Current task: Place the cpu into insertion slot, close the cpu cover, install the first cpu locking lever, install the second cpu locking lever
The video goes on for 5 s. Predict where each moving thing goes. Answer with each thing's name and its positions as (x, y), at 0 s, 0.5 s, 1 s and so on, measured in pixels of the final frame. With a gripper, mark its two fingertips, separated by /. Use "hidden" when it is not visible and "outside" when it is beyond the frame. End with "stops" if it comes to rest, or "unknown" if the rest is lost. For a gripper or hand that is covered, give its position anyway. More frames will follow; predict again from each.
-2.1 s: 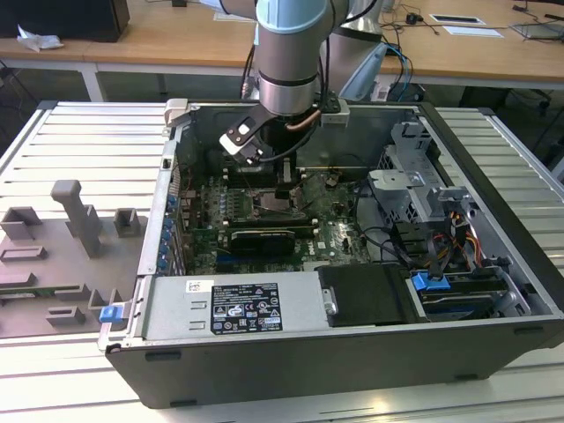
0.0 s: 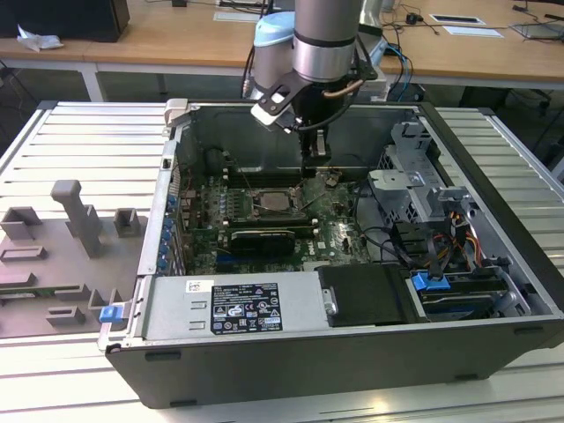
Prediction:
metal cpu cover: (310, 191) (310, 191) (310, 191) (310, 191) (310, 191) (307, 189) (299, 189) (282, 197) (276, 201) stops
gripper: (308, 178)/(308, 178) (318, 178)/(318, 178) (323, 179)/(323, 179) (328, 179)/(327, 179) (330, 179)/(330, 179) (333, 180)/(333, 180) (315, 183)/(315, 183) (302, 184)/(302, 184) (298, 186)/(298, 186) (291, 187)/(290, 187) (283, 188)/(283, 188)

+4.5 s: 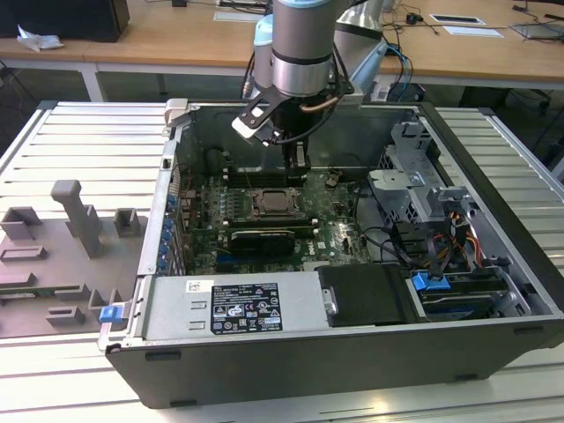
gripper: (291, 187)/(290, 187) (283, 188)/(283, 188) (278, 188)/(278, 188) (273, 188)/(273, 188) (273, 185)/(273, 185) (273, 181)/(273, 181) (274, 169)/(274, 169) (275, 160)/(275, 160) stops

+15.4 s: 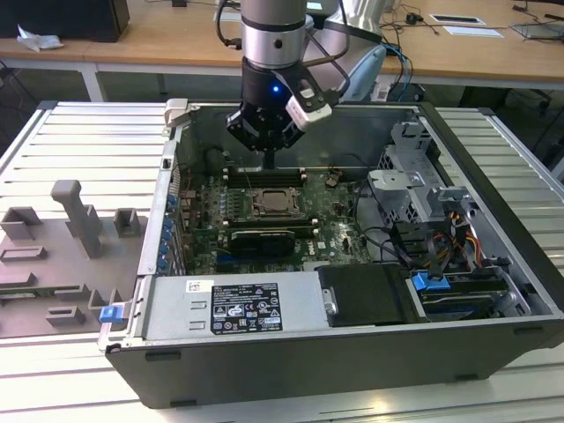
metal cpu locking lever: (247, 180) (247, 180) (247, 180) (247, 180) (247, 180) (247, 180) (247, 180) (247, 180) (249, 180) (254, 180) (259, 181)
gripper: (268, 170)/(268, 170) (266, 171)/(265, 171) (258, 172)/(258, 172) (255, 173)/(254, 173) (247, 175)/(247, 175) (245, 175)/(244, 175) (242, 176)/(242, 176) (237, 177)/(237, 177) (236, 174)/(236, 174) (235, 171)/(235, 171) (238, 169)/(238, 169)

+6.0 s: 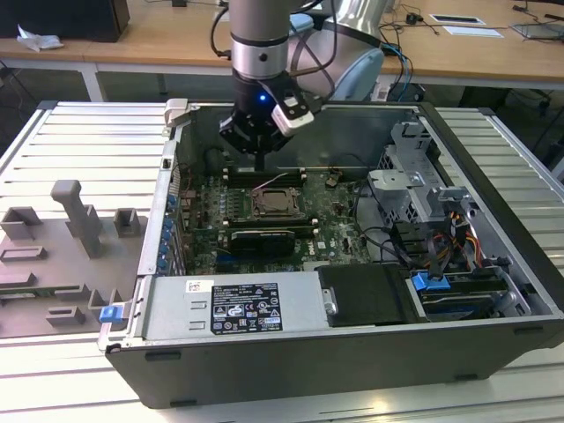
gripper: (260, 171)/(260, 171) (265, 171)/(265, 171) (266, 173)/(266, 173) (271, 176)/(270, 176) (273, 177)/(273, 177) (278, 179)/(278, 179) (280, 181)/(280, 181) (281, 183)/(281, 183) stops

